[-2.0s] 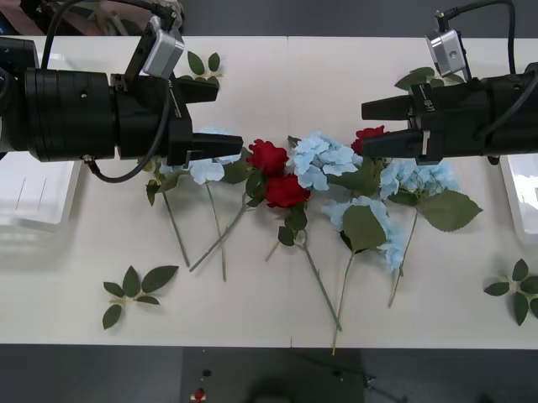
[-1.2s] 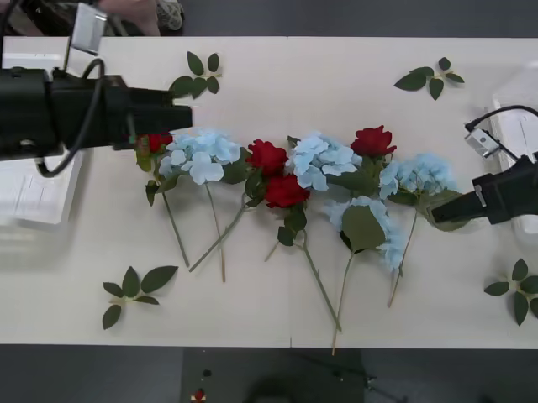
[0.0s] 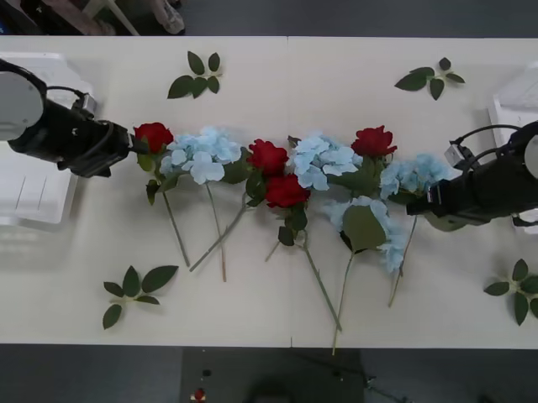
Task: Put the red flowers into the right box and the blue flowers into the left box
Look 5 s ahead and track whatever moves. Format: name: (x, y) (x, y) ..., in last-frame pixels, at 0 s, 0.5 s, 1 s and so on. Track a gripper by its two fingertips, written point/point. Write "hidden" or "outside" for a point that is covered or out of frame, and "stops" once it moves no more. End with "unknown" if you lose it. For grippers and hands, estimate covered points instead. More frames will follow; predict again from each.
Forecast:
red rose: (158, 170) (158, 170) (158, 170) (157, 168) (132, 103) (124, 35) (207, 20) (288, 11) (360, 25) (366, 28) (368, 29)
blue hydrangea: (424, 197) (423, 197) (420, 199) (417, 198) (408, 145) (406, 92) (442, 90) (469, 98) (459, 144) stops
red rose: (378, 173) (378, 173) (378, 173) (378, 173) (374, 170) (369, 166) stops
blue hydrangea: (364, 238) (364, 238) (364, 238) (364, 238) (353, 235) (344, 233) (349, 236) stops
robot's left gripper: (148, 152)/(113, 171) (191, 155)/(158, 175) (174, 167)/(151, 173) (160, 169)/(159, 169) (144, 120)/(143, 120) outside outside outside outside outside outside
robot's right gripper: (410, 211)/(446, 219) (408, 208)/(425, 213) (403, 212)/(424, 216) (412, 210)/(414, 210) (405, 200)/(405, 200) (404, 93)/(404, 93) (442, 59)/(443, 59) (477, 112)/(477, 112) (457, 136)/(479, 132) (445, 121)/(457, 117) (373, 108)/(388, 101)

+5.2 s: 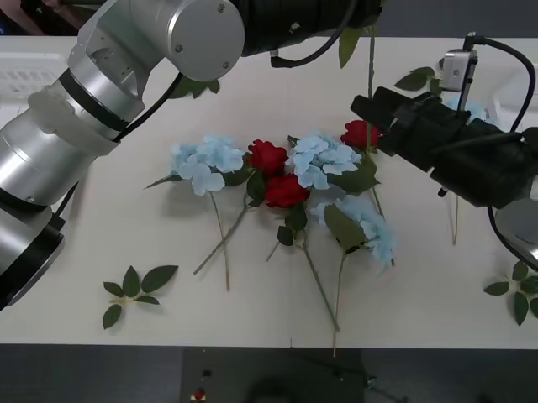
red rose: (368, 29) (368, 28) (369, 26) (438, 39) (528, 62) (529, 89) (530, 116) (531, 137) stops
blue hydrangea: (207, 176) (207, 176) (207, 176) (207, 176) (207, 176) (207, 176) (207, 176) (207, 176) (205, 173) (183, 159) (75, 99)
green leaf sprig: (136, 293) (136, 293) (136, 293) (136, 293) (136, 293) (136, 293) (136, 293) (136, 293) (134, 292) (127, 290) (102, 285)
robot's left gripper: outside outside outside outside (311, 69)/(268, 64) (211, 184)/(176, 182) (230, 191)/(191, 191) (232, 186)/(193, 185) (210, 178)/(195, 175) (198, 171)/(197, 171) (27, 53)/(26, 52)
robot's right gripper: (356, 98)/(374, 91) (337, 88)/(340, 86) (334, 88)/(335, 87) (374, 109)/(375, 108) outside outside outside (507, 163)/(528, 166) (450, 148)/(472, 150) (439, 157)/(460, 157) (464, 162)/(476, 161)

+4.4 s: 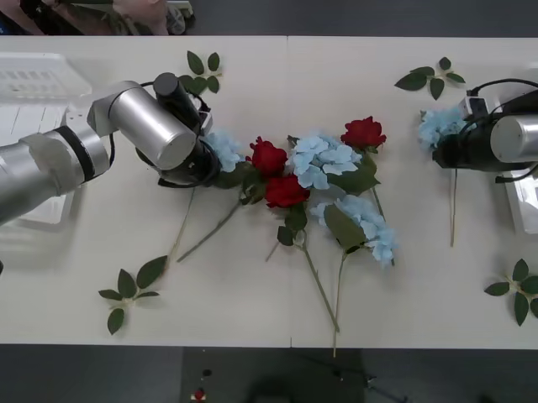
blue hydrangea: (454, 149) (458, 148) (446, 136) (370, 83) (286, 43) (210, 25) (177, 29) (182, 26) (188, 22) (141, 16) (75, 50)
blue hydrangea: (204, 171) (96, 111) (11, 73) (18, 117) (25, 126) (25, 126) hidden hidden hidden hidden (25, 126)
green leaf sprig: (132, 291) (107, 286) (87, 282) stops
robot's left gripper: (202, 176)/(201, 176) (59, 75)/(58, 74) outside outside (67, 106)/(25, 70) (219, 150)/(187, 133) (228, 152)/(203, 138) (251, 134)/(240, 128) (238, 129)/(238, 129) (212, 113)/(212, 113) outside
robot's right gripper: (436, 156)/(458, 157) (460, 160)/(480, 160) (453, 158)/(453, 159) (368, 86)/(368, 86) (288, 56)/(288, 56) (217, 32)/(217, 32) (185, 37)/(186, 37) (192, 30)/(192, 30) (191, 29)/(191, 29) (192, 49)/(213, 43) (256, 97)/(273, 102)

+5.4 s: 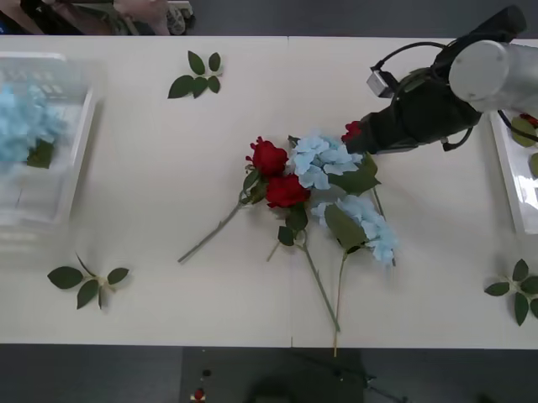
blue hydrangea: (15, 126) (12, 163) (10, 178) stops
red rose: (250, 185) (250, 185) (250, 185) (250, 185) (250, 185) (250, 185) (251, 184) (245, 180) (275, 144) (333, 93) (392, 41)
robot's left gripper: outside outside outside (119, 170)/(85, 142) (213, 180)/(181, 155) (260, 187)/(229, 164) (267, 193)/(243, 164) (260, 173)/(258, 170) (230, 130)/(230, 129) (317, 22)/(317, 22) outside
robot's right gripper: (350, 149)/(371, 148) (382, 176)/(404, 167) (372, 169)/(394, 160) (394, 141)/(418, 134) (380, 147)/(403, 138) (356, 163)/(377, 152) (357, 171)/(377, 158) (361, 157)/(362, 156) (372, 124)/(373, 124) outside outside

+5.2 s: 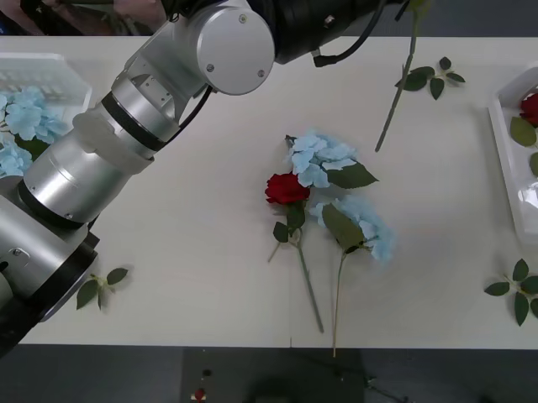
robot's right gripper: outside outside (466, 104)/(492, 94) (408, 55)/(430, 50) (370, 63)/(391, 56) (450, 73)/(475, 62) (442, 75)/(453, 79) (434, 119)/(438, 113) (395, 103)/(399, 97) (346, 81)/(350, 78) (344, 77)/(344, 77)

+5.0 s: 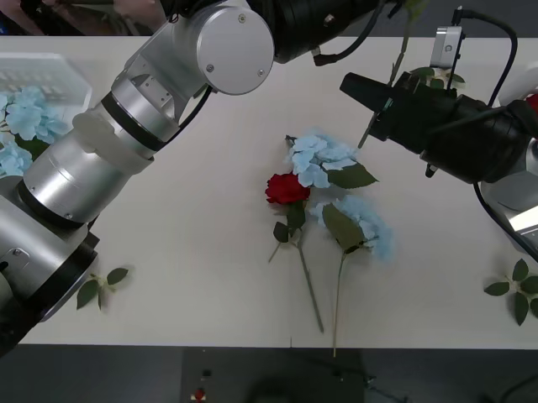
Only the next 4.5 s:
red rose: (409, 21) (438, 26) (468, 32) (519, 45) hidden hidden (501, 145) stops
red rose: (293, 223) (293, 223) (293, 223) (293, 223) (293, 223) (293, 223) (293, 223) (291, 223) (281, 207) (264, 142)
robot's left gripper: outside outside outside (275, 133)/(245, 142) (268, 209)/(229, 210) (299, 213)/(256, 213) (313, 215)/(270, 215) (313, 214)/(279, 208) (291, 206)/(290, 206) (251, 137)/(251, 137)
robot's right gripper: (344, 77)/(344, 77) (345, 75)/(345, 75) (384, 78)/(385, 78) outside outside outside (519, 157)/(531, 150) (484, 227)/(469, 207) (419, 285)/(422, 270) (374, 289)/(396, 283)

